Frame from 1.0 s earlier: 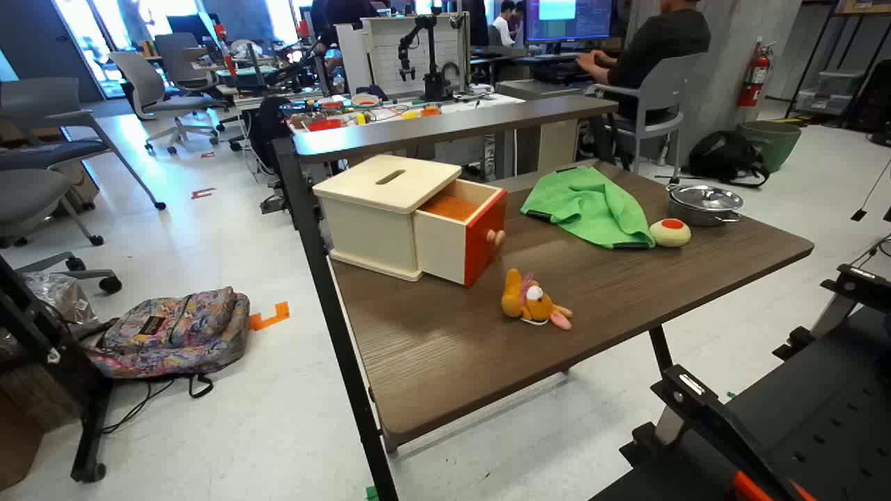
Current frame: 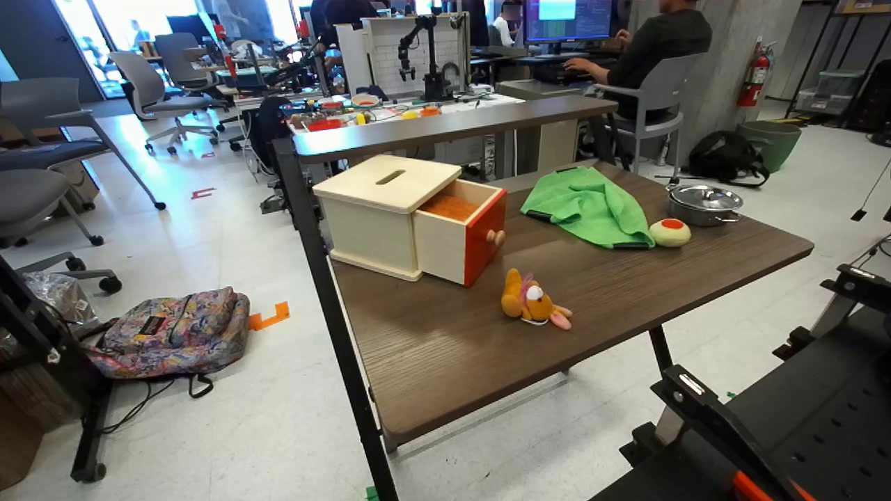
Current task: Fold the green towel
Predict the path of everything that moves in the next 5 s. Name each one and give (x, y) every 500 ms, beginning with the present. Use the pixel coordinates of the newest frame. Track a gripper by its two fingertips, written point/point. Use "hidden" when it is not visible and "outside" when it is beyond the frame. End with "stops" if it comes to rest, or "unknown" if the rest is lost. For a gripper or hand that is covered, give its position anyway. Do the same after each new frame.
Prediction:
gripper: outside outside (718, 34)/(687, 80) (714, 35)/(683, 81) (699, 91)/(684, 134) (689, 154)/(691, 192) (688, 187)/(702, 221) (672, 208)/(685, 240) (614, 222)/(611, 256) (616, 234)/(612, 269) (615, 244)/(614, 268)

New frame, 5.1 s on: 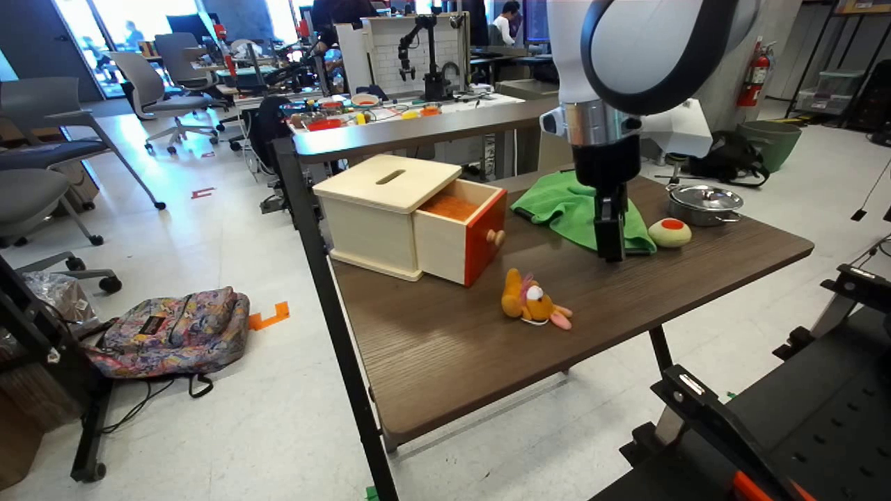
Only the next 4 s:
green towel: (582, 210) (578, 212) (573, 216) (572, 210) (578, 189) (578, 186) (572, 196) (571, 203) (571, 206)
gripper: (616, 246)/(615, 265) (620, 254)/(620, 258) (621, 263)/(621, 267) (608, 233)/(608, 238) (606, 154)/(605, 157) (600, 146)/(598, 148) (588, 164)/(586, 166) (597, 185)/(594, 187) (601, 193)/(595, 199)

